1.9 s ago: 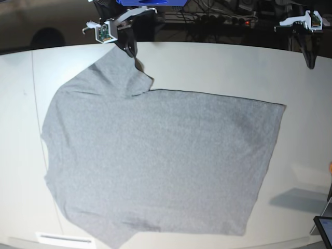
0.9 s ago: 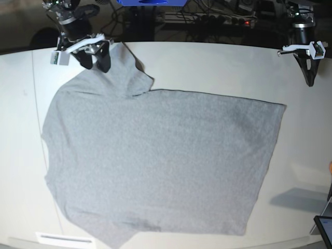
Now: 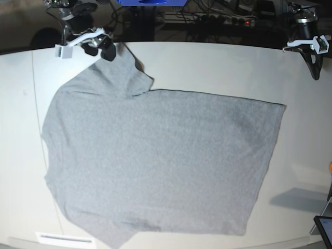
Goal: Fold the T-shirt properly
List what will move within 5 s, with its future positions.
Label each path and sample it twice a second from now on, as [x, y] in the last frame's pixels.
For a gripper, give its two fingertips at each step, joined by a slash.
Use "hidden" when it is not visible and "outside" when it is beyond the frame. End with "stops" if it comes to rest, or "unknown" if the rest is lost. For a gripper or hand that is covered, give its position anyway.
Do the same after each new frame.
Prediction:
robot's left gripper: [315, 76]/[315, 76] [314, 75]/[314, 75] [314, 72]/[314, 72] [314, 72]/[314, 72] [311, 95]/[311, 95] [309, 103]/[305, 104] [295, 100]/[287, 102] [297, 99]/[286, 103] [293, 101]/[283, 106] [281, 109]/[271, 114] [274, 111]/[272, 112]
robot's right gripper: [110, 60]/[96, 55] [130, 58]/[116, 55] [125, 58]/[122, 57] [124, 59]/[124, 58] [123, 60]/[123, 60] stops

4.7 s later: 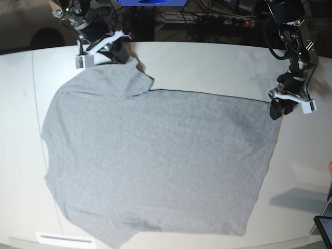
grey T-shirt: [153, 155] [153, 155] [153, 154] [154, 154] [156, 156] [159, 159] [158, 165] [155, 170] stops
robot's left gripper: [280, 110]/[270, 115] [273, 111]/[273, 111] [274, 107]/[273, 107] [272, 110]/[272, 111] [283, 114]/[283, 114] [284, 117]/[284, 117] [286, 124]/[286, 124] [281, 136]/[280, 137] [277, 139]/[277, 139] [285, 141]/[282, 143] [301, 141]/[289, 149]
robot's right gripper: [124, 62]/[123, 62] [124, 62]/[123, 62] [109, 74]/[109, 74] [111, 91]/[111, 91] [113, 118]/[112, 118] [115, 134]/[114, 134] [96, 155]/[96, 155] [91, 155]/[90, 154] [90, 153]/[90, 152] [90, 156]/[87, 156] [96, 154]/[81, 151]

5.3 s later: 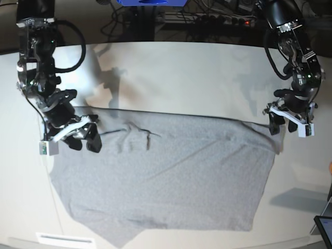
grey T-shirt: [155, 171] [155, 171] [155, 171] [155, 171] [155, 171] [156, 170] [156, 168] [150, 165] [148, 163] [148, 163] [147, 161]
robot's left gripper: [287, 129]/[271, 131] [290, 117]/[273, 117] [290, 128]/[283, 128] [286, 139]/[286, 139] [272, 141]/[272, 141] [274, 128]/[273, 128] [274, 116]/[273, 116] [257, 113]/[257, 113] [280, 122]/[279, 122] [264, 127]/[264, 127] [262, 115]/[262, 115]
robot's right gripper: [97, 150]/[81, 148] [103, 122]/[84, 125] [103, 126]/[92, 128] [87, 128]/[85, 128] [84, 132]/[83, 132] [83, 124]/[82, 124] [75, 122]/[74, 122] [68, 115]/[67, 115] [67, 114]/[66, 114] [66, 114]/[65, 114] [60, 112]/[60, 112]

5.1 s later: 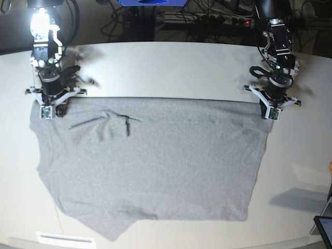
grey T-shirt: [147, 160] [143, 152] [138, 146] [134, 143] [133, 142] [132, 140] [131, 139] stops
robot's left gripper: [261, 111]/[261, 111] [260, 98]/[260, 98] [248, 93]/[248, 93] [245, 83]/[245, 83] [247, 84]/[247, 84] [257, 89]/[256, 89] [259, 96]/[259, 96] [257, 95]/[257, 95] [256, 83]/[256, 83] [256, 79]/[256, 79] [251, 92]/[250, 92]
robot's right gripper: [60, 110]/[59, 110] [58, 101]/[57, 101] [47, 93]/[46, 92] [45, 91]/[44, 91] [45, 91]/[44, 91] [44, 93]/[43, 93] [38, 94]/[37, 94] [36, 103]/[35, 103] [36, 109]/[35, 109] [42, 94]/[41, 93] [42, 93]/[41, 93]

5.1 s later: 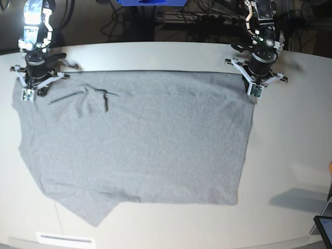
grey T-shirt: [131, 137] [131, 134] [131, 127] stops
robot's left gripper: [248, 88]/[247, 88] [248, 81]/[248, 81] [251, 74]/[250, 74] [252, 73]/[252, 73] [255, 79]/[255, 79] [281, 122]/[281, 122] [283, 140]/[283, 140] [281, 156]/[281, 156] [269, 160]/[269, 160] [278, 158]/[278, 158] [277, 153]/[277, 153]
robot's right gripper: [42, 93]/[41, 93] [41, 87]/[40, 87] [41, 78]/[41, 78] [42, 77]/[41, 77] [44, 82]/[43, 82] [39, 135]/[38, 135] [20, 156]/[19, 156] [39, 174]/[28, 175] [52, 184]/[34, 183] [29, 189]/[13, 180] [47, 176]/[29, 169]

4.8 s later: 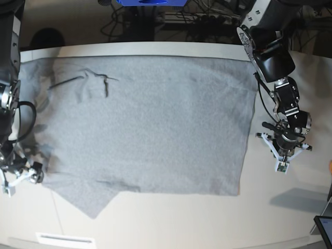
robot's left gripper: [275, 153]/[275, 153] [278, 154]/[277, 154] [277, 154]/[277, 154] [277, 160]/[266, 157] [255, 180]/[244, 180] [254, 175]/[244, 178] [244, 176]/[234, 178] [238, 177]/[237, 177] [254, 182]/[251, 182] [254, 175]/[241, 181] [248, 175]/[235, 180]
robot's right gripper: [41, 181]/[24, 173] [46, 174]/[29, 167] [51, 176]/[39, 171] [46, 174]/[46, 174] [46, 174]/[45, 173] [45, 173]/[45, 172] [43, 172]/[43, 172] [41, 172]/[41, 172] stops

